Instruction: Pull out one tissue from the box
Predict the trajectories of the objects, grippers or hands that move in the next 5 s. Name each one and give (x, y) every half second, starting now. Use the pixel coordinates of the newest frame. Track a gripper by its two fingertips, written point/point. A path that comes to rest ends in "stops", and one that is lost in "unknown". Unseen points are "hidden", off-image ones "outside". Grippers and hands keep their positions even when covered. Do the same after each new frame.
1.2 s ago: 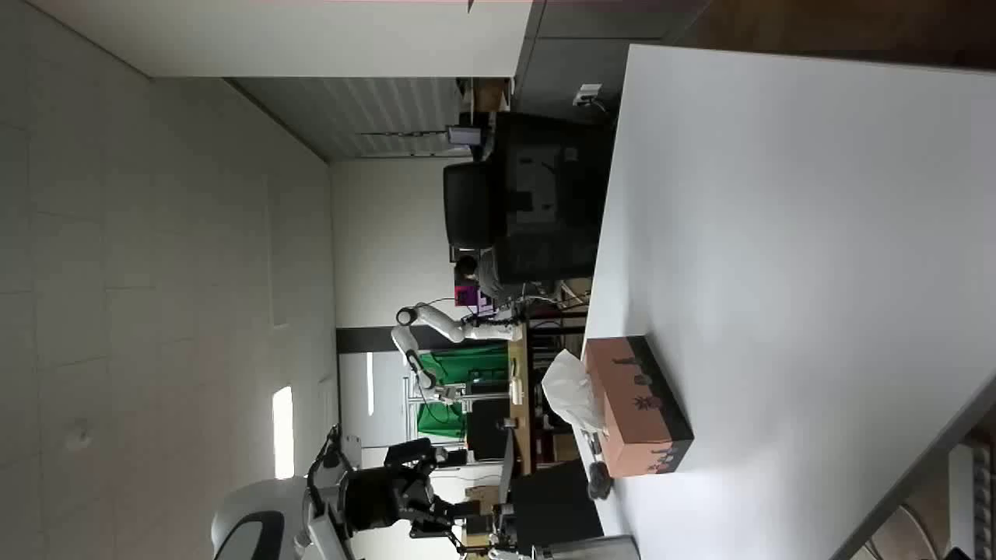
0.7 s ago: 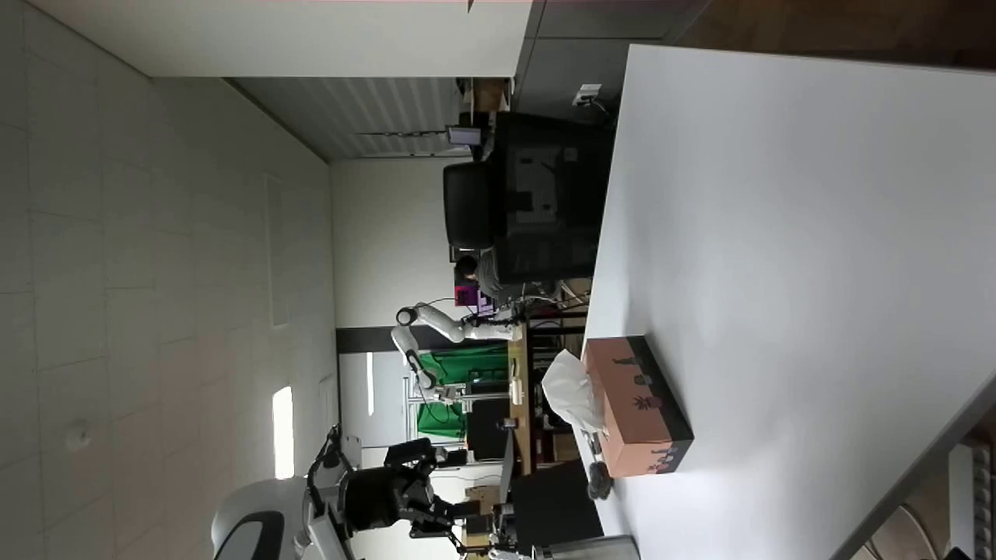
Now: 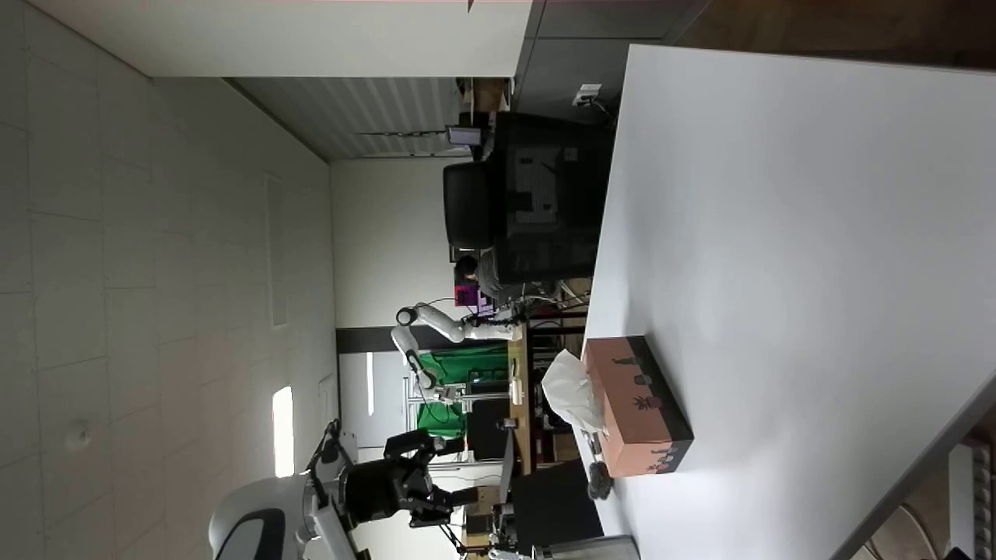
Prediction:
white tissue: (573, 390) (573, 390) (573, 390) (573, 390) (573, 390) (573, 391) (576, 392) (573, 391) (569, 386) (550, 349) (531, 313)
black robot gripper: (464, 445)/(476, 495) (462, 399)/(472, 443) (468, 382)/(474, 422) (474, 378)/(476, 417) (489, 376)/(489, 414) (534, 372)/(529, 408) (576, 381)/(566, 417) (565, 380)/(561, 399) (551, 374)/(551, 379) (520, 331)/(521, 336) (488, 289)/(490, 293)

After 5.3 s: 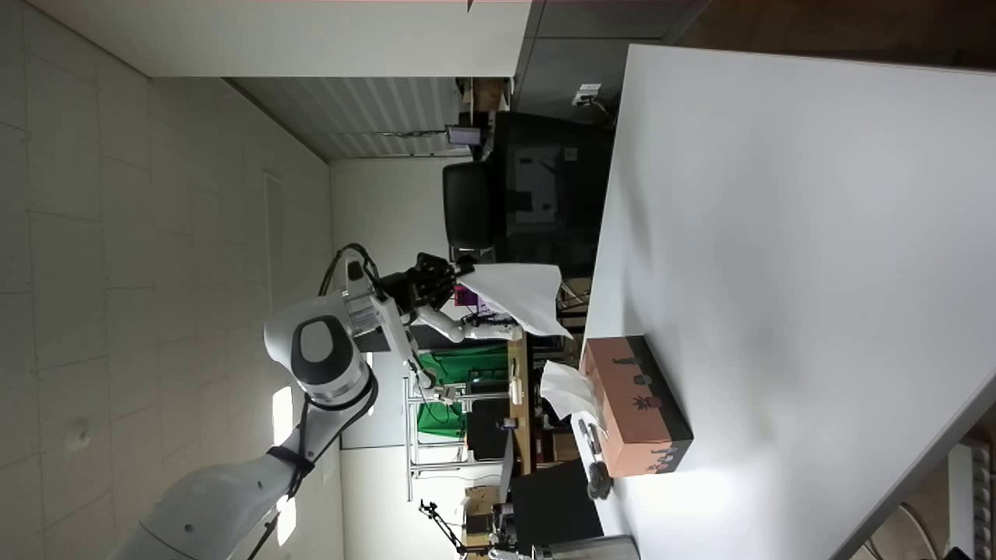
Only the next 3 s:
white tissue: (521, 294) (621, 252) (661, 269) stops
black robot gripper: (472, 266)/(473, 271) (577, 243)/(579, 247) (647, 263)/(647, 268) (615, 264)/(615, 283) (583, 265)/(582, 294) (550, 267)/(549, 304) (531, 268)/(529, 310)

